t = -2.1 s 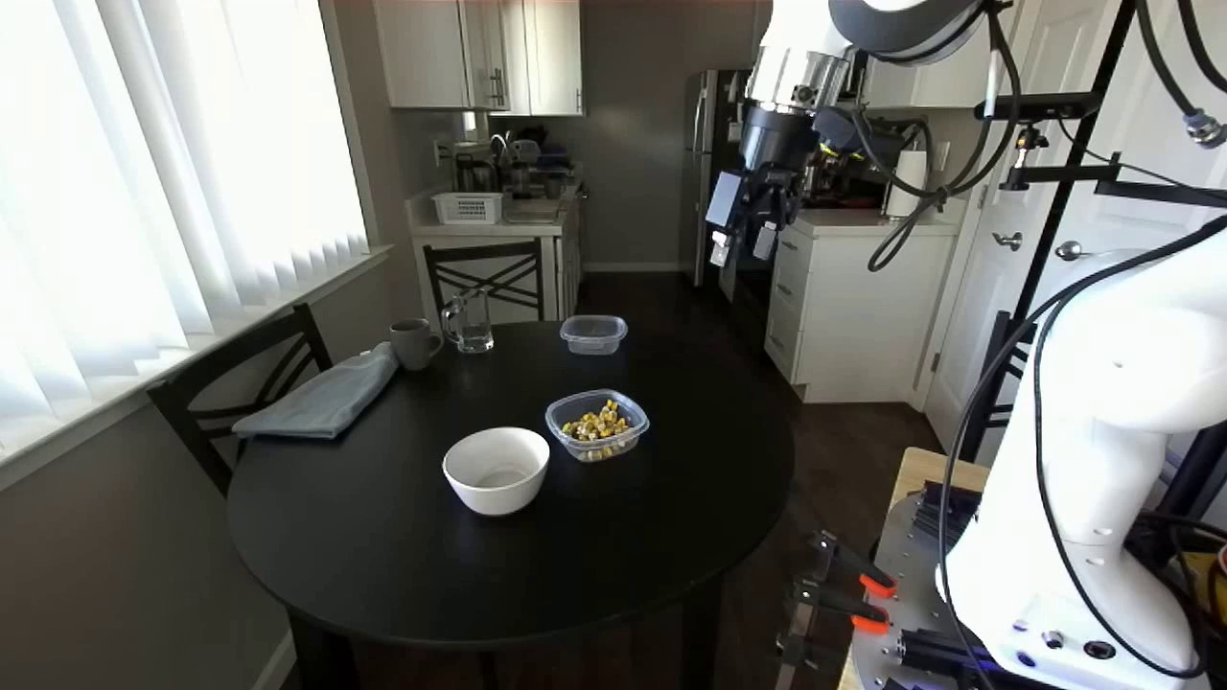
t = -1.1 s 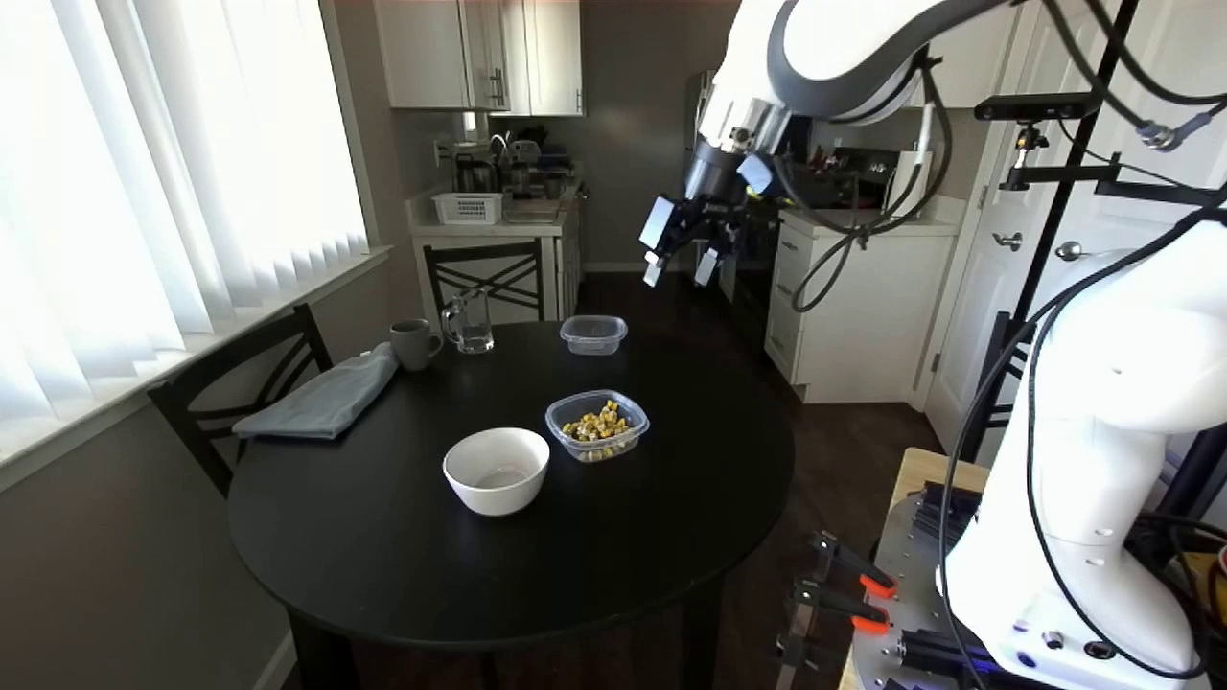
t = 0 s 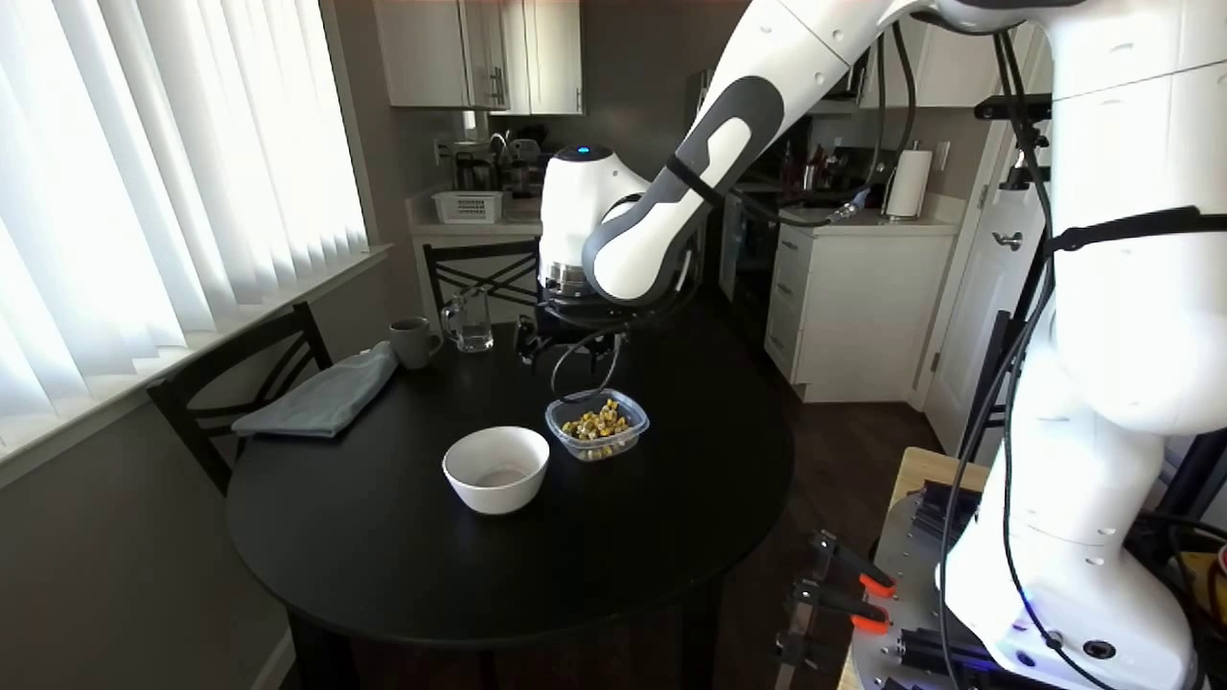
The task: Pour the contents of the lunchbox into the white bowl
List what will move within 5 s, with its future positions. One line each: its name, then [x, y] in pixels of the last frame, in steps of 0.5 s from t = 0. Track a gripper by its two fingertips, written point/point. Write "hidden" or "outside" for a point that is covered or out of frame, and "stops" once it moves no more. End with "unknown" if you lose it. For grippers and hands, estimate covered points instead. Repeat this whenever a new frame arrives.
clear plastic lunchbox: [596, 426] [596, 426] [596, 426] [596, 426] [596, 426] [596, 426] [596, 426] [596, 426] [592, 422] [583, 417] [575, 411]
gripper: [588, 370]/[535, 373] [578, 366]/[525, 369] [573, 337]/[527, 348] [574, 379]/[533, 395] [576, 393]/[532, 405] [576, 403]/[531, 414] [576, 416]/[532, 428] [568, 422]/[540, 429] [562, 426]/[556, 427] [557, 422]/[553, 423] [540, 397]/[536, 397]

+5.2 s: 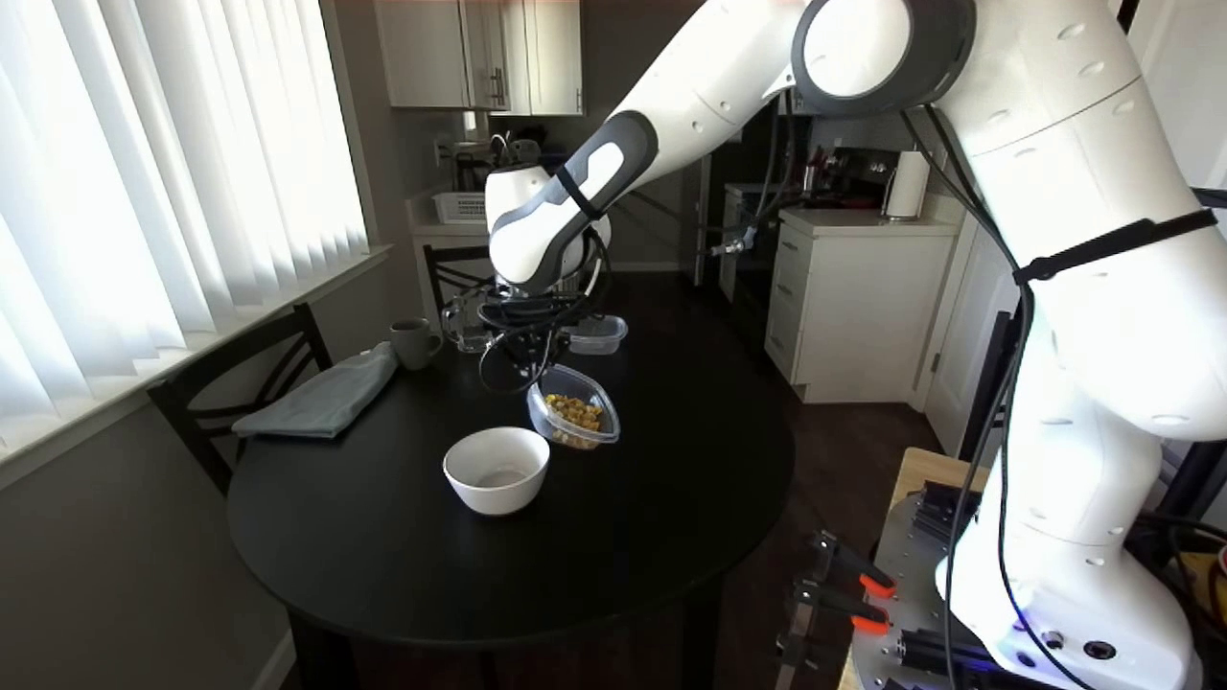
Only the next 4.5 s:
clear plastic lunchbox: [571, 408] [574, 392] [542, 388] [498, 391] [460, 391] [445, 384] [444, 376] [441, 378] stops
yellow snack pieces: [573, 418] [576, 401] [545, 398] [505, 408] [468, 412] [453, 406] [458, 404] [474, 431] [488, 456] [498, 472]
gripper: [538, 385]/[533, 386] [542, 368]/[538, 368] [511, 358]/[506, 358] [471, 351]/[466, 349] [440, 350]/[435, 347] [427, 329]/[423, 326] [437, 329]/[433, 326] [431, 321]/[427, 317] [438, 335]/[434, 332] [446, 343]/[443, 340]

